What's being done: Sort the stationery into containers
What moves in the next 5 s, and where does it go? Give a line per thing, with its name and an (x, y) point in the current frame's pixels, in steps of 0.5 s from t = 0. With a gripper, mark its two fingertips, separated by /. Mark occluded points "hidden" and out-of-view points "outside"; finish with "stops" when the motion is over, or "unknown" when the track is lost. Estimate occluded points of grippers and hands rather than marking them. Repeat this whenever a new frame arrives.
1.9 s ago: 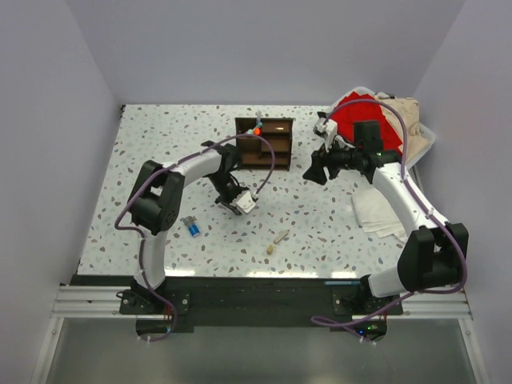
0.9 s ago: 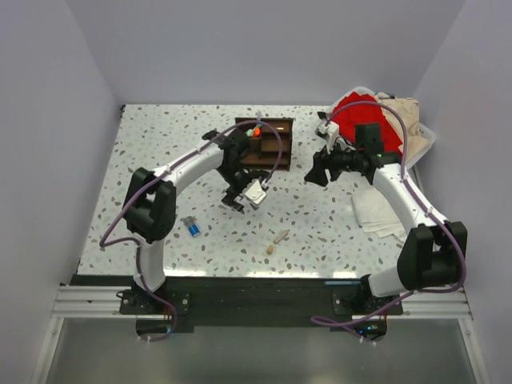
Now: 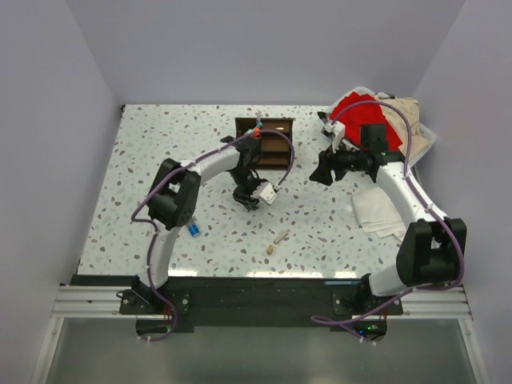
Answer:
white pen with teal cap: hidden hidden hidden (244, 107) (249, 111) (250, 126) stops
white eraser: (282, 236) (282, 236) (282, 236) (282, 236) (282, 236) (282, 236) (282, 236) (281, 236) (281, 237) (280, 236) (279, 198)
robot's left gripper: (257, 202)/(251, 209) (255, 203)/(254, 205) (268, 162)/(267, 165) (248, 97)/(249, 99) (254, 100)/(255, 102) (248, 99)/(257, 114) (218, 95)/(235, 115) (176, 157)/(199, 163) (168, 156)/(193, 161) (169, 159)/(193, 163) (173, 161)/(196, 165)
robot's right gripper: (310, 178)/(318, 168) (311, 176)/(318, 166) (311, 163)/(319, 154) (311, 160)/(319, 153) (313, 160)/(322, 153) (314, 160)/(324, 153) (298, 200)/(299, 187) (290, 228)/(286, 219) (288, 235)/(284, 229) (285, 233)/(283, 230) (285, 197)/(286, 195)

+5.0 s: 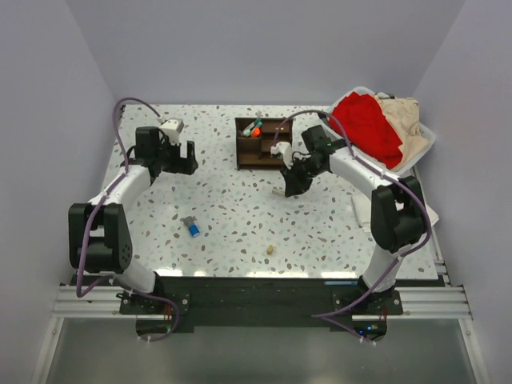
white eraser: (279, 192) (270, 176) (278, 162) (278, 163) (277, 159) (277, 156) (278, 157) (278, 157) (278, 157) (278, 155) (280, 153)
robot's right gripper: (285, 195)/(286, 194) (273, 181)/(274, 182) (281, 166)/(282, 168) (281, 166)/(282, 168) (280, 162)/(281, 163) (278, 154)/(281, 162) (283, 162)/(284, 162) (279, 157)/(279, 157) (277, 167)/(277, 167) (276, 161)/(276, 161) (279, 161)/(279, 161)

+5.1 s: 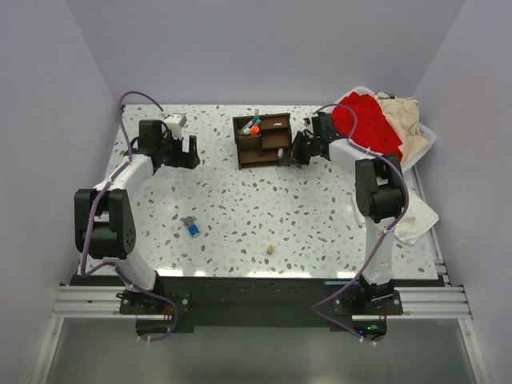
small yellow eraser: (270, 250) (270, 250) (270, 250) (270, 250) (270, 250) (270, 250) hidden (270, 250) (270, 250) hidden (257, 167)
robot's left gripper: (176, 157)/(199, 161) (177, 158)/(199, 161) (165, 157)/(189, 163) (236, 191)/(248, 215) (254, 215)/(262, 227) (260, 235)/(271, 246) (265, 247)/(274, 255) (270, 247)/(273, 250) (272, 239)/(272, 239) (250, 192)/(250, 193) (258, 177)/(258, 177)
robot's right gripper: (281, 161)/(281, 161) (286, 160)/(286, 160) (284, 188)/(291, 179) (295, 213)/(302, 199) (321, 184)/(341, 181) (328, 183)/(349, 182) (331, 185)/(351, 185) (330, 188)/(350, 188) (331, 189)/(350, 189) (330, 187)/(348, 185) (328, 182)/(346, 179)

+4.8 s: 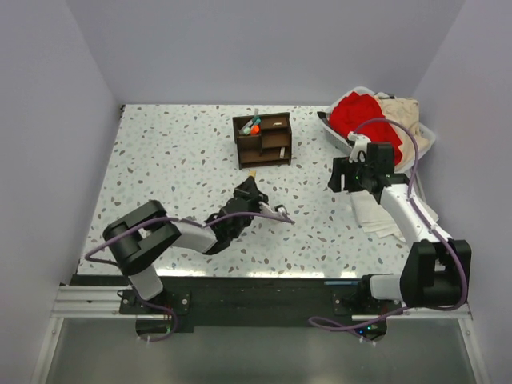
small yellow eraser: (253, 174) (264, 158) (268, 148) (272, 153) (274, 155) (271, 151) stops
robot's left gripper: (253, 178)/(253, 178) (265, 162)/(265, 162) (269, 151)/(269, 152) (275, 158)/(275, 158) (274, 156)/(274, 156) (273, 153)/(273, 153) (272, 149)/(274, 152) (267, 148)/(272, 161) (242, 157)/(255, 176) (177, 196)/(190, 216) (194, 221)/(186, 237)
robot's right gripper: (329, 184)/(347, 182) (328, 178)/(346, 175) (330, 176)/(349, 173) (331, 176)/(349, 173) (333, 175)/(351, 173) (333, 175)/(352, 173) (333, 175)/(351, 173) (333, 176)/(351, 173) (334, 180)/(352, 177) (315, 207)/(328, 196) (311, 210)/(323, 198)

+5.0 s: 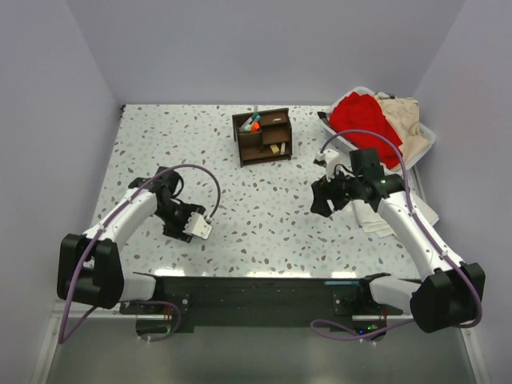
blue and grey glue stick: hidden hidden hidden hidden hidden hidden (245, 199) (258, 207) (274, 212) (280, 213) (282, 217)
robot's left gripper: (194, 221)/(187, 238) (204, 228)/(196, 239) (202, 226)/(194, 237) (203, 231)/(197, 238) (202, 229)/(194, 237) (202, 227)/(197, 234) (232, 194)/(229, 202) (269, 202)/(269, 209) (281, 207)/(281, 212) (285, 214)/(286, 219) (290, 208)/(291, 215)
robot's right gripper: (311, 210)/(323, 198) (310, 206)/(323, 195) (310, 208)/(322, 197) (310, 208)/(323, 197) (311, 207)/(324, 196) (313, 205)/(326, 194) (317, 200)/(331, 189) (322, 202)/(336, 191) (320, 204)/(334, 193) stops

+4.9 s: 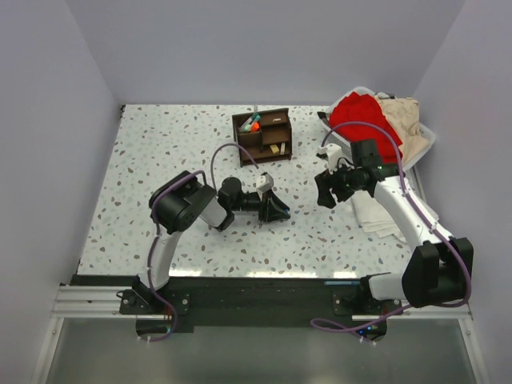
blue and grey glue stick: (282, 214) (282, 226) (287, 239) (295, 253) (302, 265) (294, 255) (288, 233) hidden hidden hidden (267, 188)
robot's left gripper: (290, 209)/(291, 215) (294, 193)/(294, 211) (232, 141)/(245, 157) (219, 157)/(233, 173) (218, 158)/(233, 173) (219, 162)/(234, 177) (220, 171)/(233, 185) (238, 187)/(248, 202) (257, 189)/(262, 201) (263, 188)/(263, 197) (265, 181)/(264, 189)
robot's right gripper: (318, 203)/(331, 192) (316, 220)/(325, 206) (301, 234)/(299, 215) (306, 245)/(295, 227) (308, 269)/(296, 254) (303, 254)/(298, 245) (297, 235)/(294, 228) (295, 208)/(292, 200) (298, 203)/(296, 195) (297, 202)/(297, 193) (286, 195)/(287, 187)

